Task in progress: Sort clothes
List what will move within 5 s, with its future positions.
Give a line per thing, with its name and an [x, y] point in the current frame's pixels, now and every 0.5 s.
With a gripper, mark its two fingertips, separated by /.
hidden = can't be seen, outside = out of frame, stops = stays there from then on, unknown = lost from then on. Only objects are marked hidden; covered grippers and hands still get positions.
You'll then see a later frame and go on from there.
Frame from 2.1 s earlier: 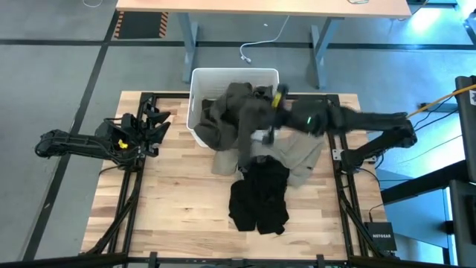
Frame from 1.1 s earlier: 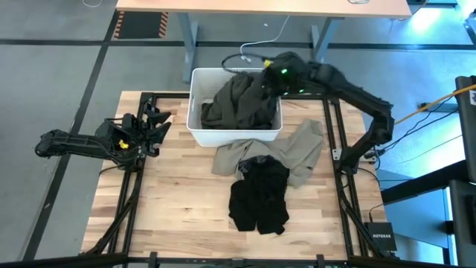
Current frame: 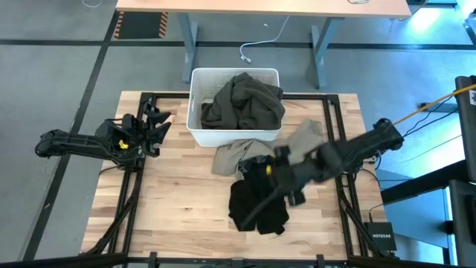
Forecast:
small black garment: [263, 169] [263, 169] [261, 169] [254, 165] [238, 141] [220, 97] [221, 106] [222, 113] stops
right gripper: [261, 175]/[269, 191] [257, 173]/[266, 188] [256, 179]/[257, 182] [251, 170]/[253, 173] [242, 139]/[242, 142] [231, 92]/[231, 95] [232, 99]/[232, 103] [235, 102]/[234, 110] [240, 106]/[240, 120] [249, 175]/[255, 188] [254, 185]/[259, 199]

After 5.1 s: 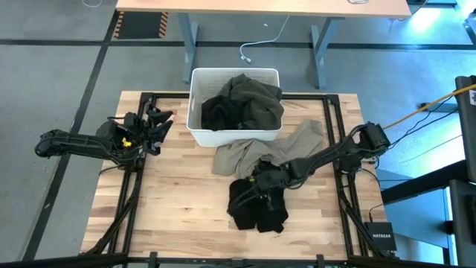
large black garment: [259, 199] [257, 189] [254, 193] [247, 151] [241, 109] [238, 99] stops
right gripper: [254, 184]/[260, 198] [260, 179]/[261, 184] [251, 179]/[253, 182] [253, 134]/[253, 137] [254, 89]/[254, 92] [245, 93]/[245, 96] [240, 99]/[237, 109] [254, 107]/[255, 123] [267, 156]/[273, 173] [271, 158]/[273, 174] [270, 153]/[270, 165]

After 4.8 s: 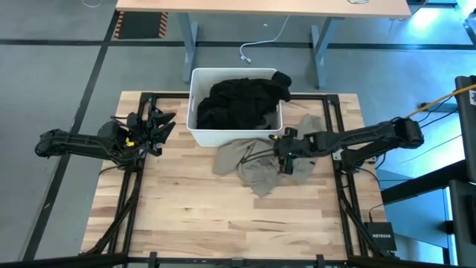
beige garment: [273, 156] [269, 159] [260, 163] [246, 168] [239, 121] [242, 86] [232, 104] [233, 107] stops
right gripper: [271, 150]/[271, 166] [267, 159]/[267, 162] [261, 165]/[261, 168] [260, 162]/[260, 165] [273, 114]/[273, 117] [274, 81]/[274, 84] [243, 105]/[244, 108] [241, 107]/[241, 113] [247, 103]/[246, 113] [267, 101]/[266, 108] [273, 98]/[272, 102]

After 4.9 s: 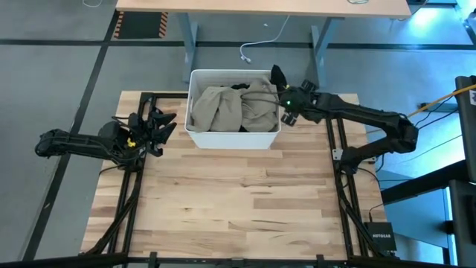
left gripper: [177, 114]/[177, 124] [177, 113]/[177, 123] [178, 114]/[178, 124] [183, 122]/[183, 130] [188, 130]/[188, 137] [193, 138]/[193, 144] [188, 144]/[188, 146] [184, 147]/[184, 148] stops
right gripper: [276, 98]/[274, 103] [263, 97]/[262, 101] [260, 92]/[258, 103] [270, 113]/[269, 121] [280, 135]/[279, 139] [290, 156]/[290, 158] [290, 152]/[290, 153] stops

